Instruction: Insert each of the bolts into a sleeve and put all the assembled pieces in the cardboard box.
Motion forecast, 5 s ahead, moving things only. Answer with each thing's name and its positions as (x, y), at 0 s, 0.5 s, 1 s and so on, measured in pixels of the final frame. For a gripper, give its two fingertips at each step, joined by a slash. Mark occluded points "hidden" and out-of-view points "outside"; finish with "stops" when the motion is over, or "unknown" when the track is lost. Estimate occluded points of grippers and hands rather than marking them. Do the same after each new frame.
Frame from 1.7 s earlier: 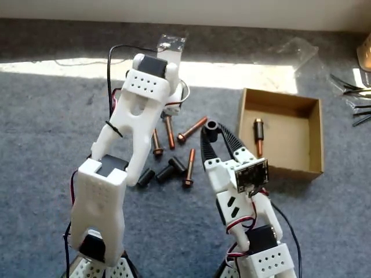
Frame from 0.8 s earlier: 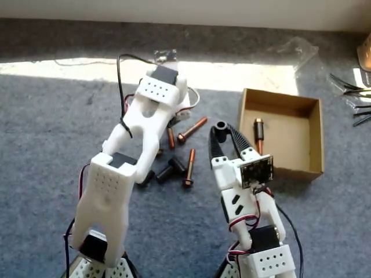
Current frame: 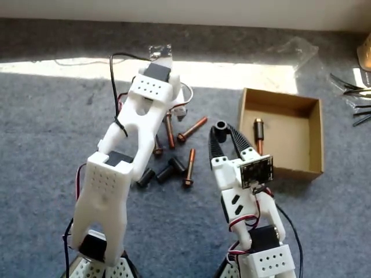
copper flange bolt: (169, 131) (169, 131) (169, 131) (169, 131) (169, 130) (168, 128) (168, 127) (168, 127) (158, 122) (147, 110) (136, 98)
left gripper: (161, 118)/(180, 120) (161, 120)/(178, 123) (161, 121)/(177, 123) (162, 122)/(174, 123) (162, 122)/(172, 123) (163, 120)/(171, 121) (163, 119)/(170, 120) (163, 119)/(170, 120) (155, 112)/(162, 114) (143, 99)/(152, 100) (132, 85)/(142, 86)

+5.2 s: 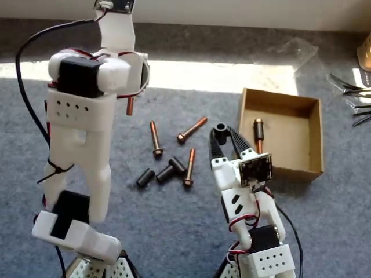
copper flange bolt: (132, 93) (121, 88) (113, 95) (105, 102) (104, 105) (103, 107) (100, 109) (97, 111) (104, 103) (118, 88) (133, 74)
black cylindrical sleeve: (221, 134) (221, 135) (212, 139) (203, 142) (176, 154) (168, 155) (172, 149) (177, 144) stops
left gripper: (127, 79)/(137, 81) (115, 76)/(127, 77) (106, 86)/(119, 87) (96, 96)/(111, 98) (96, 100)/(111, 101) (94, 103)/(109, 104) (91, 105)/(107, 106) (88, 107)/(104, 108) (95, 99)/(112, 100) (110, 83)/(126, 84) (125, 68)/(140, 69)
right gripper: (213, 131)/(228, 128) (213, 131)/(228, 129) (204, 136)/(219, 132) (195, 141)/(210, 136) (168, 154)/(182, 147) (160, 156)/(173, 148) (164, 150)/(178, 142) (169, 144)/(183, 137) stops

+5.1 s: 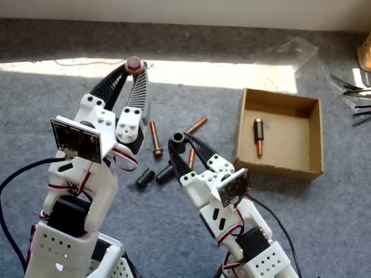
copper flange bolt: (136, 71) (140, 65) (157, 78) (159, 86) (168, 98) (183, 109) (183, 113) (181, 112) (179, 111) (175, 109) (171, 107)
left gripper: (128, 65)/(143, 66) (132, 60)/(148, 61) (150, 71)/(166, 73) (151, 80)/(167, 81) (160, 93)/(176, 96) (176, 103)/(191, 108) (176, 107)/(192, 111) (174, 106)/(190, 110) (172, 105)/(187, 108) (168, 103)/(183, 106) (164, 101)/(179, 104)

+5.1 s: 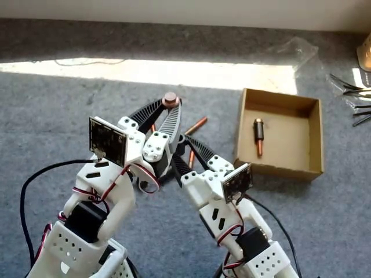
copper flange bolt: (170, 107) (175, 110) (176, 111) (177, 114) (178, 125) (177, 131) (175, 135) (174, 135) (174, 134) (178, 135) (179, 136)
left gripper: (163, 101)/(179, 103) (168, 103)/(183, 106) (169, 105)/(184, 107) (170, 108)/(185, 111) (171, 120)/(186, 123) (170, 125)/(184, 129) (167, 129)/(182, 132) (167, 129)/(182, 132) (167, 128)/(182, 132) (172, 129)/(186, 133) (173, 130)/(187, 134)

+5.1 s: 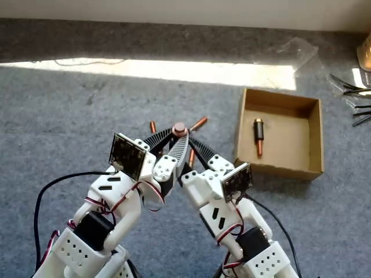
left gripper: (173, 130)/(187, 134) (174, 128)/(193, 134) (175, 127)/(199, 136) (169, 122)/(197, 133) (163, 115)/(191, 124) (150, 110)/(174, 118) (124, 110)/(140, 114) (98, 109)/(105, 111) (89, 114)/(92, 114) (90, 122)/(93, 123) (91, 128)/(94, 129)

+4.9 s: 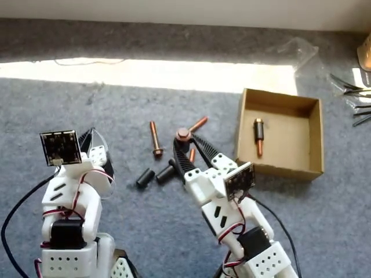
copper flange bolt: (184, 140) (184, 140) (193, 136) (241, 130) (269, 124) (275, 125) (278, 128) (280, 131) (276, 131) hidden hidden
black cylindrical sleeve: (184, 142) (184, 142) (192, 139) (240, 133) (269, 127) (275, 126) (278, 125) (281, 124) (277, 125) hidden hidden
assembled bolt with black sleeve: (259, 137) (259, 137) (259, 137) (259, 137) (259, 137) (259, 137) (259, 137) (259, 137) (259, 137) (252, 137) (248, 138)
left gripper: (92, 129)/(94, 129) (88, 126)/(91, 127) (92, 141)/(95, 141) (97, 147)/(100, 148) stops
right gripper: (176, 141)/(191, 136) (176, 141)/(191, 136) (185, 137)/(200, 132) (232, 129)/(248, 128) (260, 122)/(278, 122) (267, 121)/(284, 122) (270, 122)/(285, 123) (274, 123)/(287, 125) (271, 125)/(283, 126) (261, 128)/(278, 129) (253, 130)/(275, 130)

